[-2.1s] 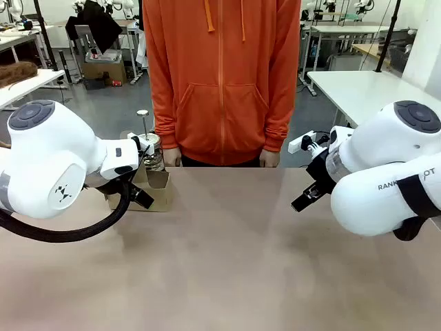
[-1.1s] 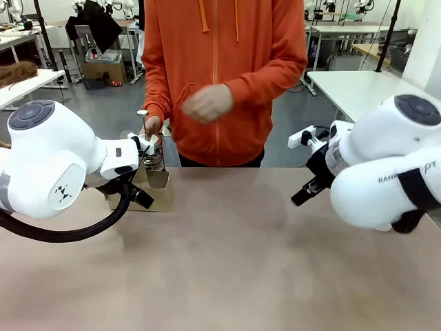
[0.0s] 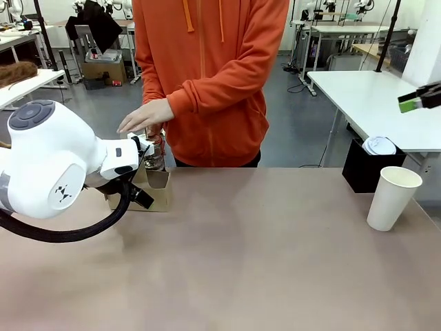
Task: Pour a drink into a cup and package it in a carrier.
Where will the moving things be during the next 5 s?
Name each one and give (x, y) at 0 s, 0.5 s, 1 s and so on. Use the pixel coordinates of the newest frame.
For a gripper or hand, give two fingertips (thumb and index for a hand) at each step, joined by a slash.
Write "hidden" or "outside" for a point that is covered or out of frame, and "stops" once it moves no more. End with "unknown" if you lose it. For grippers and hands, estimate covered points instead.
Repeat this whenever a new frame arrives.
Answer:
glass French press: (150, 152) (150, 152) (150, 152) (149, 146) (147, 131) (145, 116) (144, 101) (150, 104) (165, 105) (181, 107) (196, 107)
white paper cup: (392, 199) (392, 199) (392, 199) (392, 199) (392, 199) (392, 199) (392, 199) (392, 199) (390, 194) (389, 190) (376, 183)
hand on the left: (150, 130)/(147, 137) (150, 130)/(147, 137) (151, 130)/(147, 137) (149, 124)/(145, 131) (144, 109)/(140, 116) (140, 93)/(135, 101) (138, 76)/(133, 85) (141, 80)/(136, 88) (157, 81)/(152, 91) (173, 83)/(168, 93) (189, 83)/(184, 95)
hand on the right: (134, 127)/(118, 131) (138, 128)/(123, 131) (141, 130)/(128, 131) (142, 124)/(130, 124) (138, 106)/(126, 107) (134, 88)/(122, 90) (135, 69)/(122, 69) (141, 72)/(129, 72) (162, 73)/(151, 73) (183, 74)/(172, 73) (202, 73)/(193, 73)
robot's right gripper: (399, 104)/(400, 109) (404, 123)/(409, 132) (404, 121)/(409, 130) (433, 136)/(437, 149) (428, 164)/(433, 181) (417, 180)/(422, 198) (403, 185)/(408, 203) (391, 188)/(397, 205) (377, 190)/(382, 205) (377, 190)/(381, 204) (369, 172)/(372, 186)

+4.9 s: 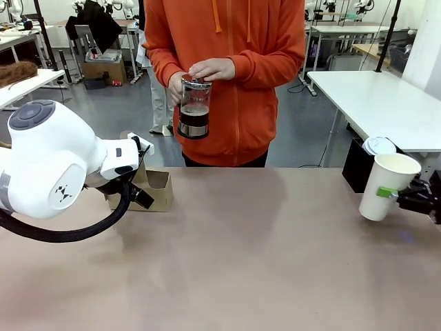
glass French press: (194, 108) (208, 107) (224, 109) (242, 115) (255, 117) (262, 118) (263, 118) (264, 119) (263, 123) (262, 127) (229, 134)
white paper cup: (387, 187) (329, 169) (292, 159) (289, 160) stops
hand on the left: (186, 84)/(181, 95) (199, 80)/(196, 93) (215, 81)/(212, 94) (237, 88)/(231, 98) (256, 89)/(251, 100) (270, 88)/(265, 101) (278, 88)/(271, 102) (277, 88)/(271, 102) (270, 90)/(264, 105) (263, 92)/(257, 108) (227, 103)/(222, 116)
hand on the right: (200, 74)/(189, 73) (209, 69)/(208, 73) (222, 68)/(229, 75) (240, 74)/(253, 80) (259, 85)/(277, 94) (273, 94)/(295, 107) (278, 96)/(300, 113) (277, 96)/(299, 113) (270, 96)/(293, 107) (263, 96)/(286, 101) (227, 104)/(240, 106)
robot's right gripper: (375, 178)/(379, 192) (317, 157)/(312, 167) (285, 149)/(276, 156) (284, 153)/(274, 161) stops

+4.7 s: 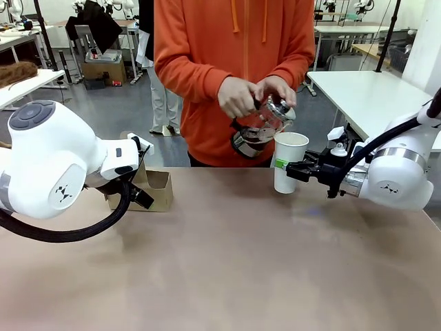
glass French press: (262, 128) (208, 138) (154, 148) (148, 152) stops
white plastic lid: hidden hidden hidden hidden hidden hidden hidden hidden (338, 121) (298, 128) (291, 139)
hand on the left: (260, 93)/(254, 109) (205, 109)/(200, 121) (151, 126)/(147, 133) (148, 128)/(144, 136) (147, 128)/(142, 134) (163, 140)/(159, 147) (180, 153)/(176, 160) (203, 160)/(199, 167) (246, 160)/(249, 174) (269, 158)/(274, 179) (275, 154)/(278, 176)
hand on the right: (260, 96)/(283, 99) (206, 110)/(212, 111) (152, 124)/(140, 124) (147, 128)/(134, 131) (151, 125)/(139, 127) (226, 130)/(225, 131) (302, 135)/(311, 135) (364, 139)/(382, 137) (325, 117)/(342, 119) (279, 120)/(295, 130) (271, 134)/(280, 146)

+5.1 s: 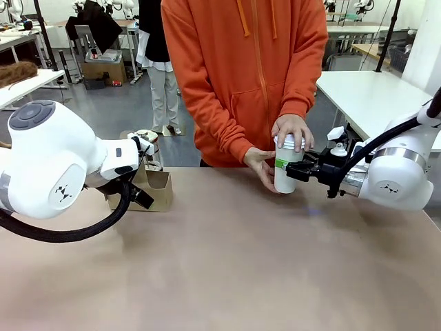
glass French press: (148, 152) (148, 152) (148, 152) (148, 152) (159, 150) (213, 136) (267, 122) (338, 99) hidden hidden hidden
white paper cup: (289, 162) (289, 162) (289, 162) (293, 128) (298, 99) (303, 90) (309, 80) stops
white plastic lid: (291, 140) (291, 140) (291, 140) (298, 100) (304, 65) (309, 52) (315, 39) stops
hand on the left: (276, 154)/(278, 176) (268, 158)/(273, 177) (185, 162)/(179, 168) (164, 144)/(158, 150) (157, 127)/(151, 133) (207, 115)/(203, 125) (258, 104)/(254, 116) (327, 90)/(326, 101) outside outside outside
hand on the right: (272, 135)/(280, 147) (280, 120)/(296, 131) (274, 152)/(277, 158) (272, 156)/(272, 162) (270, 160)/(269, 165) outside outside outside outside outside (358, 61)/(368, 63)
robot's left gripper: (150, 207)/(127, 191) (150, 207)/(127, 191) (150, 207)/(127, 191) (150, 207)/(127, 191) (150, 207)/(127, 191) (150, 207)/(127, 191) (150, 207)/(127, 191) (147, 203)/(124, 188) (137, 171)/(108, 159) (141, 140)/(110, 132) (146, 140)/(116, 135)
robot's right gripper: (285, 154)/(275, 162) (285, 155)/(275, 163) (285, 155)/(275, 163) (284, 144)/(275, 152) (291, 83)/(284, 88) (300, 71)/(293, 76) stops

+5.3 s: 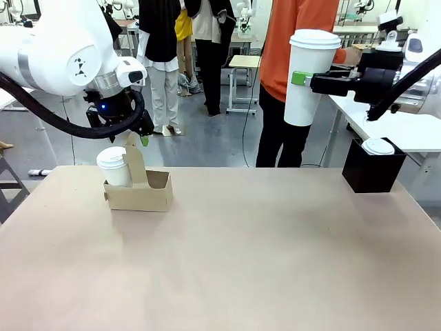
white paper cup: (309, 80) (309, 80) (309, 80) (309, 80) (309, 80) (309, 80) (309, 80) (309, 80) (309, 80) (297, 105) (286, 131)
white plastic lid: (315, 39) (315, 39) (315, 39) (315, 39) (315, 39) (315, 39) (315, 39) (315, 39) (315, 39) (302, 68) (289, 98)
brown cardboard cup carrier: (139, 185) (139, 185) (139, 185) (139, 185) (145, 168) (174, 194) (203, 221) (212, 232) stops
white paper cup with lid: (118, 175) (118, 175) (118, 175) (118, 175) (121, 157) (150, 184) (179, 210) (190, 220) stops
robot's left gripper: (142, 145)/(122, 143) (141, 145)/(124, 144) (134, 148)/(133, 148) (134, 147)/(133, 147) (139, 127)/(138, 127) (178, 144)/(177, 144) (201, 180)/(200, 180) (214, 192)/(213, 192) (220, 192)/(210, 192) (232, 186)/(199, 185) (197, 169)/(167, 160)
robot's right gripper: (299, 71)/(292, 76) (299, 71)/(292, 76) (299, 71)/(292, 76) (299, 71)/(292, 76) (299, 71)/(292, 76) (299, 71)/(292, 76) (299, 71)/(292, 76) (299, 71)/(292, 76) (299, 71)/(292, 76) (296, 77)/(290, 83) (274, 118)/(276, 128)

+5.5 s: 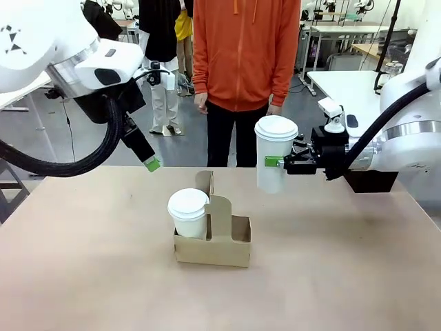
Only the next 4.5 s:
white paper cup: (274, 156) (272, 158) (249, 177) (245, 196) (243, 204) (243, 216) (241, 220) (240, 223) stops
white plastic lid: (276, 128) (275, 129) (252, 147) (247, 166) (245, 176) (243, 192) (242, 198) (240, 203) stops
hand on the left: (206, 110)/(205, 114) (185, 122)/(183, 127) (176, 137)/(174, 142) (192, 141)/(189, 147) (201, 150)/(198, 155) (192, 166)/(188, 172) (190, 168)/(186, 174) (188, 170)/(184, 176) (200, 167)/(196, 173) (210, 165)/(206, 171)
hand on the right: (269, 117)/(271, 122) (256, 121)/(259, 126) (254, 126)/(257, 131) (273, 144)/(273, 149) (276, 153)/(278, 158) (274, 152)/(276, 158) (275, 156)/(277, 161) (275, 159)/(278, 165) (283, 162)/(284, 166) (290, 163)/(289, 168)
robot's left gripper: (155, 167)/(140, 146) (154, 165)/(139, 145) (136, 180)/(127, 158) (127, 187)/(125, 162) stops
robot's right gripper: (261, 146)/(264, 160) (258, 148)/(263, 162) (232, 166)/(242, 183) (228, 184)/(238, 201) (226, 192)/(236, 210) (224, 207)/(237, 226) (223, 214)/(236, 233) (226, 213)/(241, 234) (245, 195)/(260, 217) (312, 169)/(318, 187)

